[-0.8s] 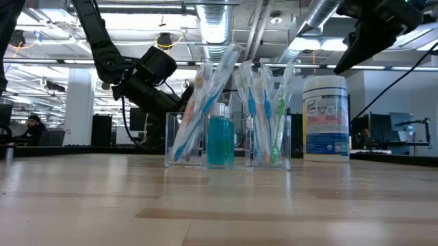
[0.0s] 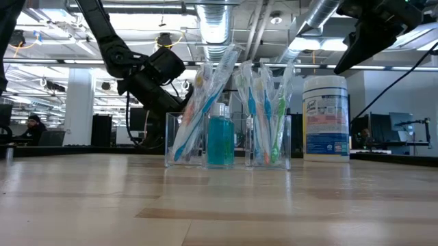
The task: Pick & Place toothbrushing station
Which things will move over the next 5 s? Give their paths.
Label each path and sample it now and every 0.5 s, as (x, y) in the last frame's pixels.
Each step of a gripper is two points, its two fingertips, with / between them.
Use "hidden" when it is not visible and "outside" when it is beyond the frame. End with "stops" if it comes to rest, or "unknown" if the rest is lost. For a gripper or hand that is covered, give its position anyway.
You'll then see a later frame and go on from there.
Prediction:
wrapped green toothbrush: hidden hidden hidden hidden hidden hidden (179, 96) (182, 95) (188, 92) (195, 89) (196, 92)
robot's left gripper: (198, 145)/(204, 139) (207, 149)/(213, 143) (212, 159)/(218, 153) (212, 158)/(213, 157) (213, 132)/(213, 132) (197, 111)/(197, 111) (182, 88)/(182, 88) (182, 76)/(182, 76) (181, 56)/(181, 56) (195, 63)/(195, 63) (196, 69)/(196, 69)
robot's right gripper: (338, 72)/(335, 73) (338, 72)/(335, 73) (341, 73)/(337, 75) (341, 73)/(337, 75) (340, 73)/(337, 75) (335, 68)/(332, 70) (324, 61)/(323, 63) (320, 56)/(319, 59) (318, 54)/(318, 58) (312, 45)/(312, 49) (312, 45)/(312, 49)

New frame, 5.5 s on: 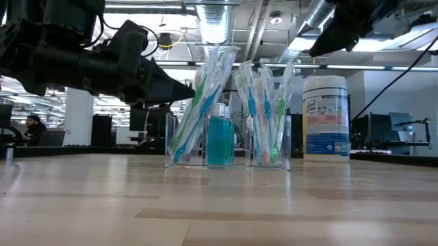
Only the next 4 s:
robot's left gripper: (194, 95)/(194, 95) (191, 102)/(191, 102) (190, 88)/(190, 87) (185, 104)/(187, 102) (166, 75)/(166, 71) (133, 54)/(132, 50) (129, 38)/(128, 34) (116, 39)/(113, 34) (110, 38)/(106, 33)
robot's right gripper: (311, 51)/(310, 55) (307, 66)/(307, 69) (304, 57)/(303, 60) (303, 54)/(302, 57) (307, 47)/(305, 52) (327, 48)/(323, 54) (342, 53)/(337, 58) (349, 53)/(346, 57) (348, 58)/(345, 62)

